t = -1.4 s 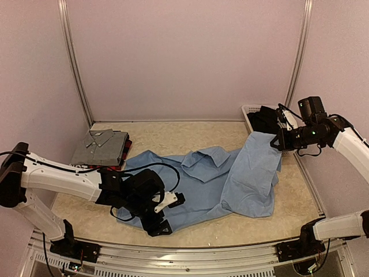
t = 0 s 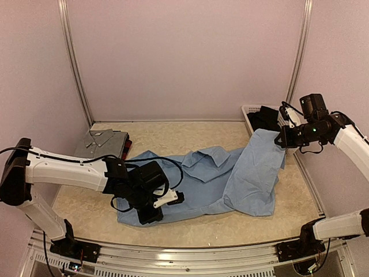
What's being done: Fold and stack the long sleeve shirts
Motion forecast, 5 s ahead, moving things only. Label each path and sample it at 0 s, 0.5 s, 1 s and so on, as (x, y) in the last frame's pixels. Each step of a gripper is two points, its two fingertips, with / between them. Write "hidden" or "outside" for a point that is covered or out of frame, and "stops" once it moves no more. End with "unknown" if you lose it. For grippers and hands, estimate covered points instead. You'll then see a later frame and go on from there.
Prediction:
robot's left gripper: (160, 220)/(160, 220) (153, 195)/(153, 196) (152, 201)/(154, 204) (154, 197)/(162, 207) (163, 213)/(165, 218) (163, 219)/(165, 224) (161, 211)/(163, 216) (161, 211)/(164, 216) (157, 207)/(159, 211) (157, 211)/(160, 215) (156, 206)/(156, 206)
robot's right gripper: (276, 141)/(276, 141) (275, 138)/(275, 138) (269, 132)/(269, 132) (268, 129)/(268, 129) (271, 128)/(271, 128) (272, 128)/(272, 128) (278, 129)/(278, 129) (280, 130)/(280, 130) (282, 130)/(282, 130) stops

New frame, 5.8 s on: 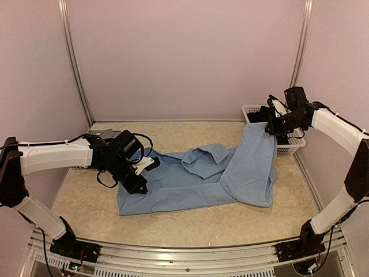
light blue long sleeve shirt: (202, 175) (201, 175) (199, 174) (196, 177) (196, 177) (196, 177) (195, 177) (194, 177) stops
robot's left gripper: (146, 192)/(146, 192) (143, 199)/(143, 199) (139, 195)/(139, 195) (134, 188)/(140, 193) (128, 166)/(147, 175) (137, 184)/(157, 187) (138, 196)/(158, 196) (134, 199)/(153, 197) (129, 199)/(148, 196) stops
robot's right gripper: (265, 130)/(265, 130) (262, 123)/(262, 123) (258, 124)/(258, 124) (249, 126)/(257, 124) (248, 169)/(263, 165) (250, 193)/(262, 192) (251, 199)/(258, 199) (257, 200)/(257, 200) (254, 194)/(263, 194) (245, 209)/(256, 210) (248, 210)/(252, 211)

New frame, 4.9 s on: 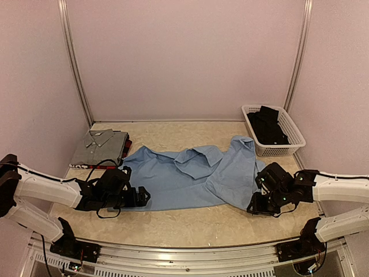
robot's left gripper: (130, 198)/(149, 196) (130, 198)/(150, 196) (129, 198)/(149, 197) (127, 199)/(147, 198) (121, 202)/(142, 203) (120, 203)/(141, 205) (123, 202)/(144, 204) (124, 201)/(145, 203) stops
robot's right gripper: (247, 210)/(254, 211) (250, 208)/(250, 208) (261, 206)/(261, 206) (263, 196)/(263, 196) (252, 179)/(266, 178) (241, 169)/(253, 168) (238, 166)/(241, 166) (239, 147)/(239, 147) (236, 143)/(236, 143) (237, 140)/(239, 139) (242, 146)/(250, 143)

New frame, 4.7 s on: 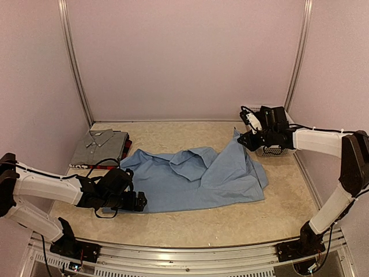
light blue long sleeve shirt: (190, 178) (190, 178) (190, 178) (190, 178) (190, 178) (190, 178) (190, 178) (190, 183) (188, 191) stops
robot's left gripper: (125, 200)/(146, 202) (126, 200)/(147, 202) (126, 200)/(148, 202) (127, 200)/(148, 202) (125, 204)/(146, 206) (127, 200)/(147, 203) (130, 194)/(150, 194) (133, 196)/(153, 198) (126, 204)/(147, 205) (129, 184)/(151, 185) (138, 175)/(160, 176)
robot's right gripper: (238, 140)/(241, 139) (243, 159)/(254, 156) (239, 190)/(248, 187) (241, 200)/(251, 198) (246, 206)/(257, 205) (241, 190)/(253, 189) (239, 197)/(250, 195) (236, 204)/(246, 204) (250, 221)/(262, 221) (240, 179)/(260, 178) (241, 154)/(258, 155)

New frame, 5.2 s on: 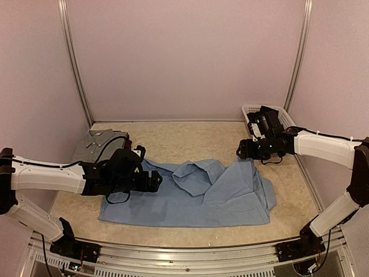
robot's left gripper: (140, 177)/(162, 179) (140, 179)/(162, 181) (140, 178)/(162, 180) (142, 175)/(164, 176) (147, 170)/(169, 172) (155, 168)/(177, 170) (155, 170)/(177, 172) stops
robot's right gripper: (237, 153)/(251, 154) (234, 148)/(246, 148) (242, 154)/(245, 154) (249, 138)/(249, 138) (236, 169)/(237, 169) (232, 206)/(235, 203) (234, 199)/(247, 196) (243, 176)/(258, 178) (243, 181)/(253, 183) (240, 182)/(249, 184) (244, 181)/(244, 181)

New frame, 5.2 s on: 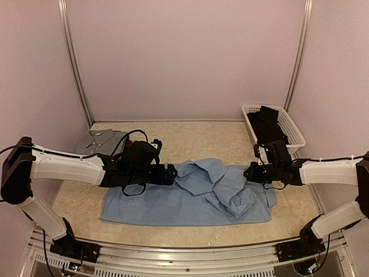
light blue long sleeve shirt: (188, 194) (188, 192) (188, 191) (188, 191) (188, 192) (188, 192) (189, 188) (192, 180) (191, 185) (188, 193) (188, 194)
robot's left gripper: (155, 171)/(177, 173) (164, 163)/(184, 164) (184, 138)/(199, 147) (205, 136)/(212, 157) (218, 148)/(217, 165) (217, 160)/(217, 162) (208, 125)/(208, 125) (209, 94)/(209, 95) (216, 110)/(217, 110) (204, 175)/(204, 175) (193, 198)/(193, 199)
robot's right gripper: (244, 173)/(244, 173) (244, 143)/(244, 143) (232, 132)/(232, 132) (226, 144)/(226, 144) (221, 153)/(221, 153) (221, 155)/(221, 155) (233, 143)/(238, 139) (248, 137)/(258, 135) (251, 145)/(262, 144) (252, 149)/(263, 148) (248, 158)/(258, 157)

